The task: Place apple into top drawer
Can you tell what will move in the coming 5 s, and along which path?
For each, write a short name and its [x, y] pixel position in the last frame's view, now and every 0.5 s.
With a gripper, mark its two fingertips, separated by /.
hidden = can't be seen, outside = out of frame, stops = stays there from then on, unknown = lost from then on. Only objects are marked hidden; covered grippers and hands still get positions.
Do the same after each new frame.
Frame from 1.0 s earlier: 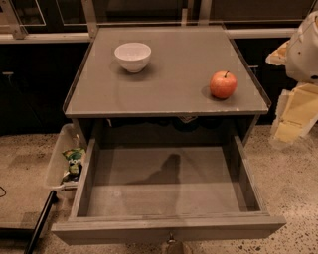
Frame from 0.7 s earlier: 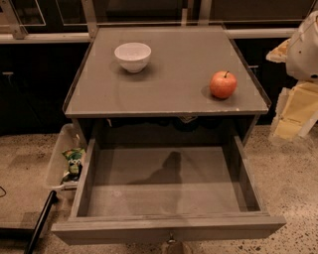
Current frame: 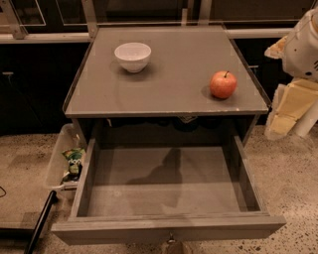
robot gripper with yellow fingers: [271, 136]/[266, 54] [259, 121]/[257, 46] [254, 111]/[250, 44] [246, 108]/[243, 49] [236, 104]/[235, 51] [227, 106]/[228, 54] [222, 107]/[224, 57] [219, 105]/[221, 61] [215, 97]/[217, 71] [216, 99]/[217, 72] [216, 100]/[218, 74]

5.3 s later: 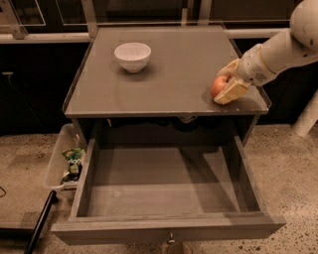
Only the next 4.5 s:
red apple: [224, 89] [224, 111] [224, 134] [224, 149] [219, 153] [202, 164] [192, 169] [186, 171] stops
robot gripper with yellow fingers: [217, 101]/[218, 74] [216, 125]/[218, 97] [216, 148]/[218, 119] [215, 164]/[218, 134] [210, 168]/[213, 138] [193, 177]/[198, 150] [183, 182]/[188, 155] [176, 184]/[182, 157] stops

